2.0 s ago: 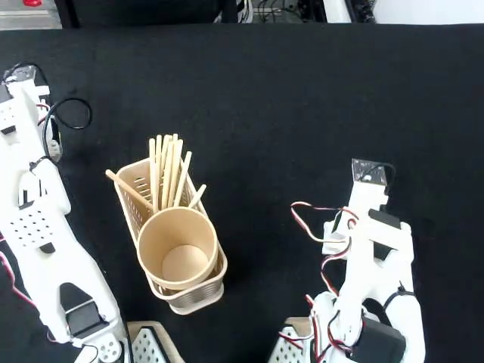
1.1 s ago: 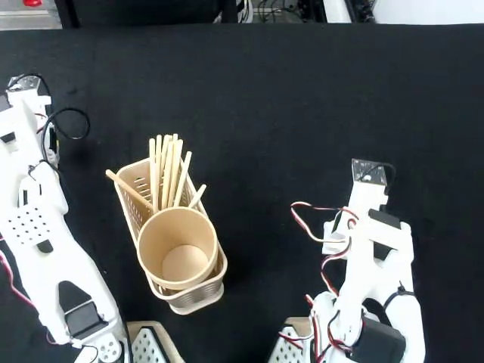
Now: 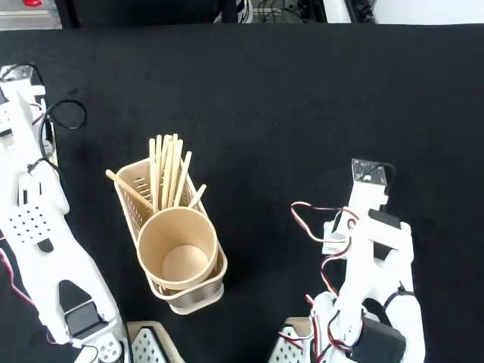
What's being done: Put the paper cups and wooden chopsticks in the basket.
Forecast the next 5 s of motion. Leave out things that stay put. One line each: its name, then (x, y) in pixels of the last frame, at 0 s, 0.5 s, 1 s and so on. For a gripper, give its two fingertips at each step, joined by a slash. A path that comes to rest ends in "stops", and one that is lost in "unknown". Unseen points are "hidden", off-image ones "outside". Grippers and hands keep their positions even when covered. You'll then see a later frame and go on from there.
wooden chopstick: (57, 178) (74, 176) (83, 174) stops
wooden chopstick: hidden hidden hidden hidden hidden (31, 122) (57, 130) (137, 140) (140, 192) (132, 208) (132, 208)
left gripper: (39, 150)/(52, 148) (41, 150)/(59, 147) (49, 147)/(64, 143) (40, 135)/(46, 133) (32, 125)/(40, 123) (34, 132)/(45, 130) (58, 143)/(69, 140) (129, 143)/(142, 145) (95, 150)/(123, 147) (31, 152)/(59, 148) (10, 151)/(33, 148)

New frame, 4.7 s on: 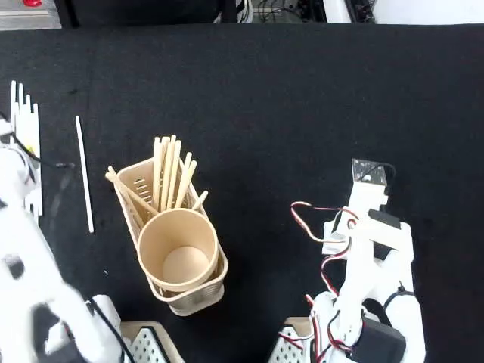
wooden chopstick: (38, 160) hidden hidden (26, 142) (31, 136) (54, 153) (59, 157) stops
wooden chopstick: (29, 150) hidden hidden hidden hidden (24, 123) (46, 119) (74, 114) (102, 109) (147, 157) (177, 193)
wooden chopstick: (34, 170) hidden hidden hidden (33, 144) (28, 138) (51, 133) (83, 129) (114, 126) (154, 168) (180, 200)
left gripper: (6, 151)/(30, 148) (14, 151)/(36, 148) (23, 151)/(41, 148) (27, 150)/(38, 148) (30, 133)/(39, 131) (27, 132)/(36, 131) (50, 133)/(60, 131) (80, 133)/(91, 131) (110, 133)/(122, 131) (107, 144)/(134, 143) (76, 146)/(113, 144)

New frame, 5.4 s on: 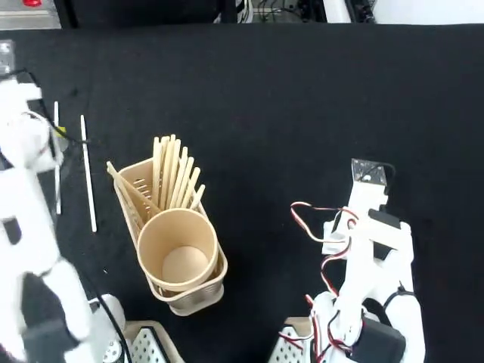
wooden chopstick: hidden hidden (21, 137) (18, 135) (13, 132) (8, 130) hidden hidden (2, 113) (2, 122) (70, 101)
wooden chopstick: hidden hidden (15, 157) (14, 153) (11, 147) (9, 140) hidden hidden (8, 132) (11, 138) (81, 129)
wooden chopstick: hidden hidden (24, 160) hidden hidden hidden (21, 157) (21, 157) (21, 160) (22, 155) (28, 217)
left gripper: (27, 133)/(60, 129) (18, 134)/(47, 129) (10, 134)/(33, 129) (6, 132)/(25, 126) (5, 127)/(20, 123) (5, 123)/(15, 119) (2, 109)/(6, 105) (0, 112)/(3, 108) (0, 112)/(2, 109) (2, 126)/(10, 120) (75, 130)/(86, 126)

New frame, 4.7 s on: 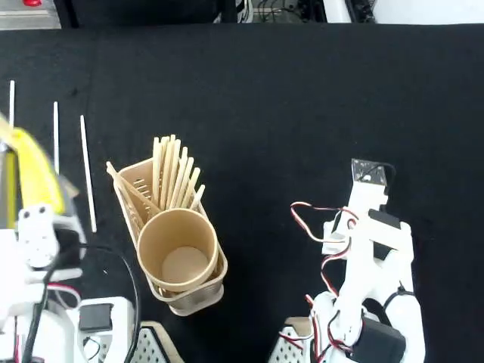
wooden chopstick: (3, 127) (115, 83) (154, 136) (162, 189) stops
wooden chopstick: (14, 142) (126, 119) (149, 172) (136, 197) stops
wooden chopstick: (23, 151) (32, 262) (32, 262) (32, 262) (32, 262) (32, 262) (32, 262) hidden hidden hidden hidden
left gripper: (4, 136)/(15, 129) (122, 126)/(133, 125) (138, 138)/(166, 138) (43, 169)/(84, 161) (23, 211)/(55, 207) (42, 227)/(70, 230) (39, 215)/(63, 219) (31, 199)/(54, 201) (23, 183)/(46, 184) (29, 171)/(52, 170) (39, 159)/(62, 157)

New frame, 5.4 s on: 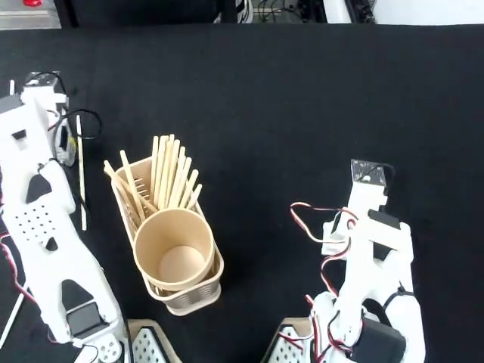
wooden chopstick: hidden (49, 168) (38, 207) (45, 225) hidden hidden (24, 225) hidden (6, 204) (14, 156) (76, 164)
wooden chopstick: (135, 195) (135, 195) (135, 195) (135, 195) (135, 195) (135, 195) (135, 195) (135, 195) (135, 195) (135, 195) (147, 194)
wooden chopstick: (29, 280) (29, 280) (29, 280) (39, 281) (41, 282) (42, 283) (42, 283) (42, 283) (42, 283) (42, 283) hidden
left gripper: (47, 150)/(70, 147) (46, 156)/(59, 156) (32, 209)/(40, 210) (35, 231)/(47, 236) (36, 228)/(54, 233) (32, 218)/(56, 223) (18, 189)/(38, 191) (19, 187)/(36, 188) (9, 172)/(18, 171) (2, 138)/(6, 134) (50, 147)/(65, 141)

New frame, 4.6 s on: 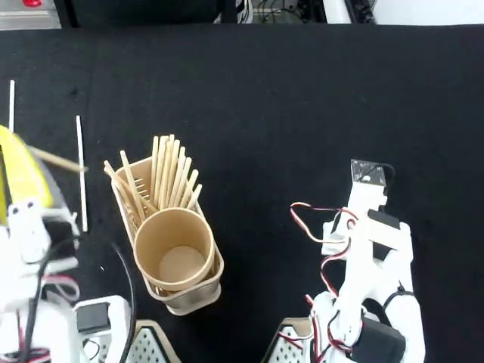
wooden chopstick: (15, 146) (89, 171) (146, 197) (154, 194) (154, 194) (154, 194) (154, 194) (150, 192) (153, 194) stops
wooden chopstick: (135, 195) (147, 194) (146, 195) (138, 194) (138, 194) (138, 194) (138, 194) (134, 192) (138, 193) stops
wooden chopstick: (42, 283) hidden hidden (42, 283) hidden hidden hidden hidden hidden (8, 178) (66, 152)
left gripper: (0, 132)/(3, 126) (58, 147)/(79, 141) (78, 149)/(124, 147) (35, 167)/(80, 166) (42, 201)/(78, 203) (49, 229)/(77, 233) (52, 230)/(78, 235) (64, 230)/(76, 233) (23, 216)/(34, 217) (3, 165)/(5, 161) (41, 115)/(54, 110)

